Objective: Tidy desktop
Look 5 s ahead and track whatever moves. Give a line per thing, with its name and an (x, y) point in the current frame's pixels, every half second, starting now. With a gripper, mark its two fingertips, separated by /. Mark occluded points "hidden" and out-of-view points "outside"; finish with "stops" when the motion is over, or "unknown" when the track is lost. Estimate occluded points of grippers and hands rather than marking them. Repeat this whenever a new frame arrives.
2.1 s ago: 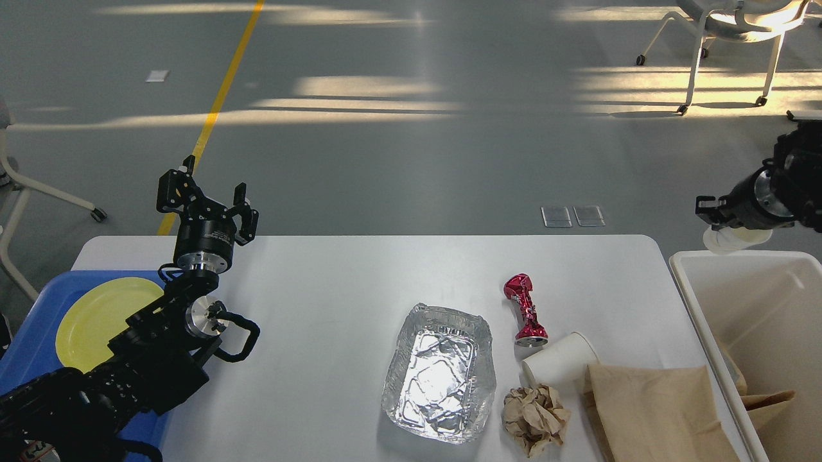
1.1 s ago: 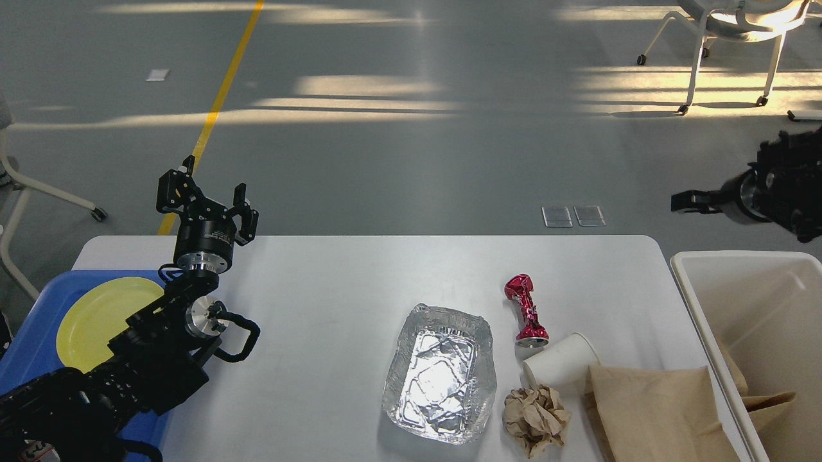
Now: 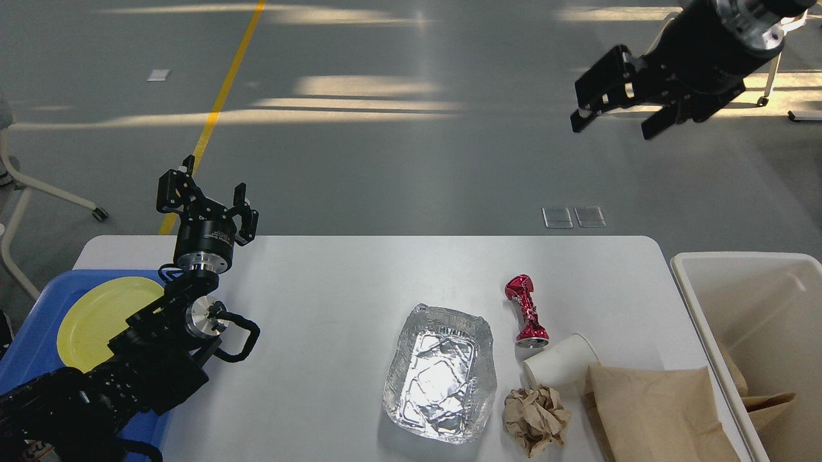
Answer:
brown paper bag: (659, 416) (659, 416) (659, 416) (661, 415) (671, 415) (685, 413) (696, 387) (642, 255) (583, 123) (617, 122) (728, 238)
robot's right gripper: (567, 122)/(631, 128) (664, 272)/(724, 259) (698, 372)/(755, 356) (696, 419)/(735, 408) (712, 414)/(712, 414) (722, 430)/(722, 430) (731, 371)/(731, 371) (681, 145)/(681, 145) outside (667, 95)/(667, 95) (777, 232)/(777, 232)

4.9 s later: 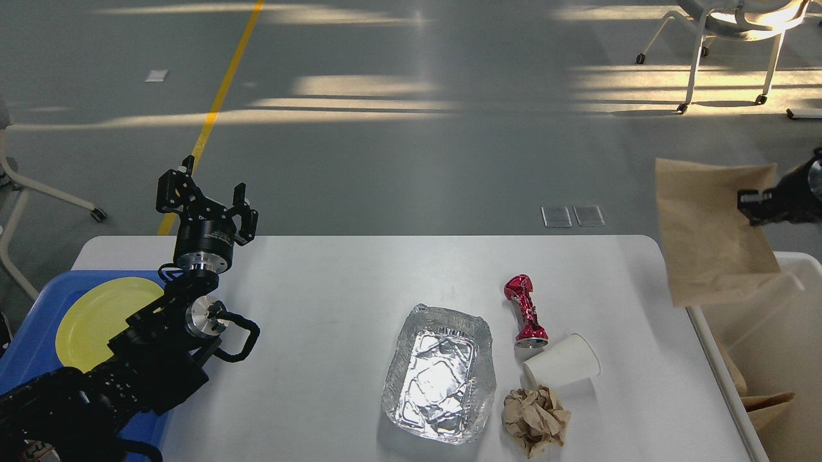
brown paper bag: (715, 231) (778, 283) (745, 352) (734, 351) stops
robot's right gripper: (759, 222)/(759, 222) (816, 258)/outside (787, 235)/outside (653, 85)/(710, 102) outside outside (554, 115)/(613, 133) (563, 261)/(619, 272) (581, 318)/(635, 327) (551, 349)/(601, 363) (550, 336)/(597, 353)

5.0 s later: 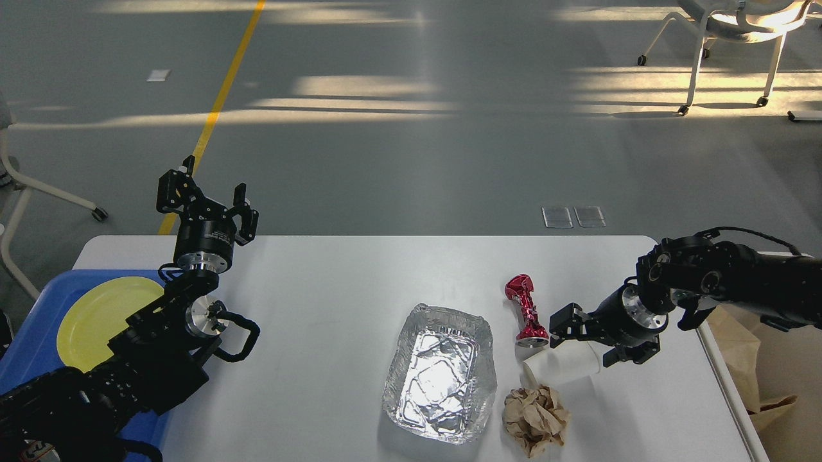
white paper cup: (563, 362) (558, 362) (550, 363) (539, 364) (533, 366) (531, 368) (524, 367) (534, 336) (563, 280) hidden hidden
crushed red can: (525, 311) (525, 311) (525, 311) (525, 311) (525, 311) (525, 311) (525, 311) (526, 305) (534, 296) (550, 295) (557, 295)
robot's right gripper: (549, 336)/(597, 353) (542, 329)/(587, 348) (544, 332)/(574, 345) (547, 330)/(563, 337) (545, 332)/(562, 340) (554, 343)/(566, 349) (543, 344)/(543, 344) (541, 328)/(541, 328) (587, 197)/(587, 197) outside outside

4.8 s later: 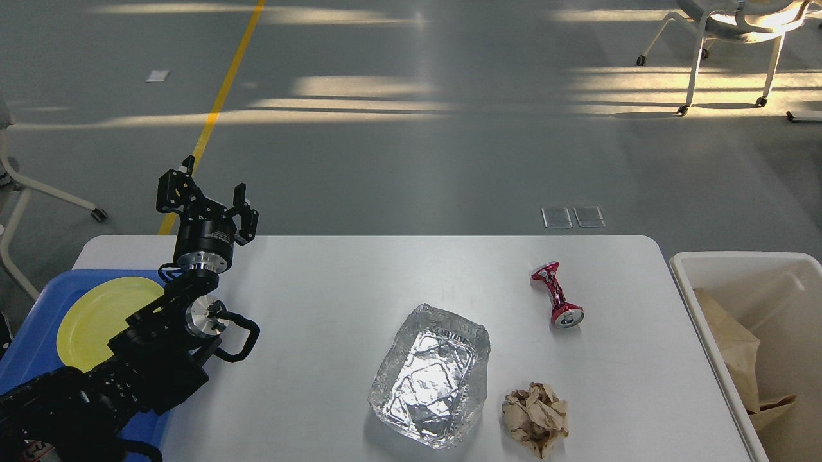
white paper cup: hidden (642, 141) (729, 265) hidden hidden hidden hidden hidden hidden hidden hidden
robot's right gripper: outside (657, 110)/(657, 110) (772, 248)/(779, 247) (748, 267)/(809, 262) (660, 113)/(706, 138) outside (517, 100)/(574, 119) (532, 248)/(581, 253) (549, 294)/(596, 298) (544, 301)/(589, 306) (538, 306)/(577, 311)

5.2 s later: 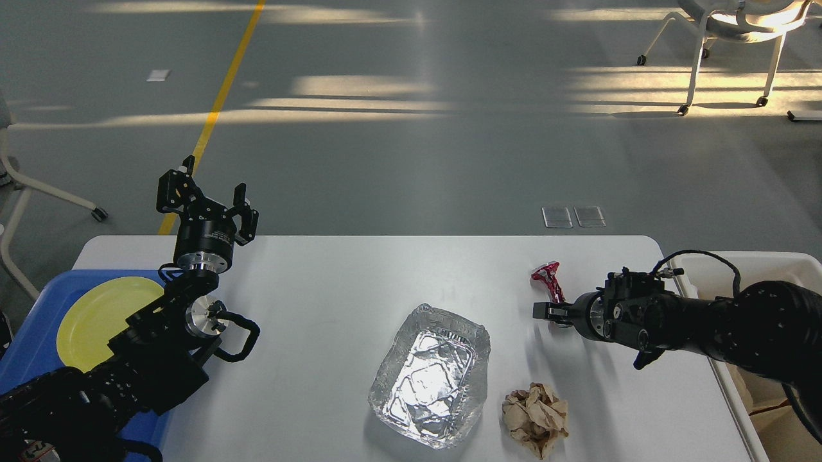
crushed red can: (556, 295) (554, 294) (551, 275) (592, 191) hidden (665, 4) (713, 167) (787, 275) (744, 378) stops
robot's right gripper: (540, 305)/(575, 310) (544, 306)/(573, 311) (539, 293)/(567, 297) (582, 210)/(613, 218) outside/(647, 4) outside (713, 163)/(748, 172) (780, 283)/outside (782, 293)/outside (660, 217)/(716, 226) (558, 101)/(615, 120)

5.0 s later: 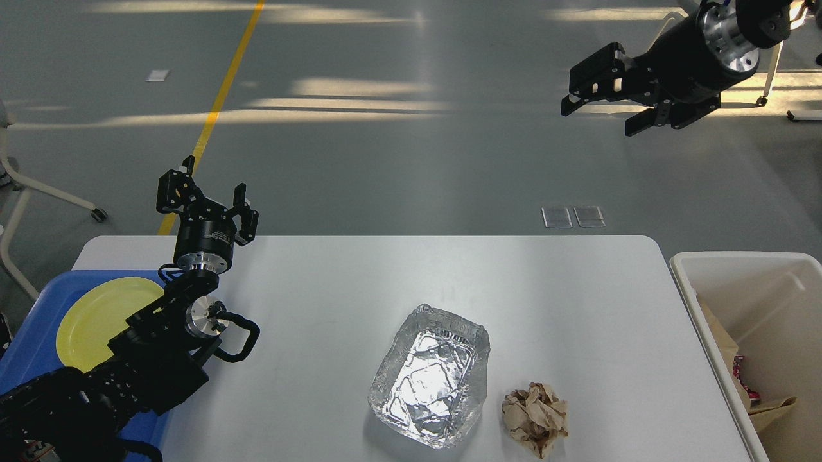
crumpled brown paper ball: (534, 418) (534, 418) (534, 418) (534, 418) (534, 419) (536, 413) (544, 391) (552, 368) (588, 243) (554, 85) (525, 33)
robot's right gripper: (555, 99)/(613, 118) outside (474, 141)/(531, 159) (504, 325)/(554, 327) (509, 392)/(557, 389) (520, 402)/(528, 402) (526, 399)/(526, 399) (553, 345)/(554, 345) (597, 223)/(597, 223) (560, 4)/(562, 5) (579, 9)/(580, 9)

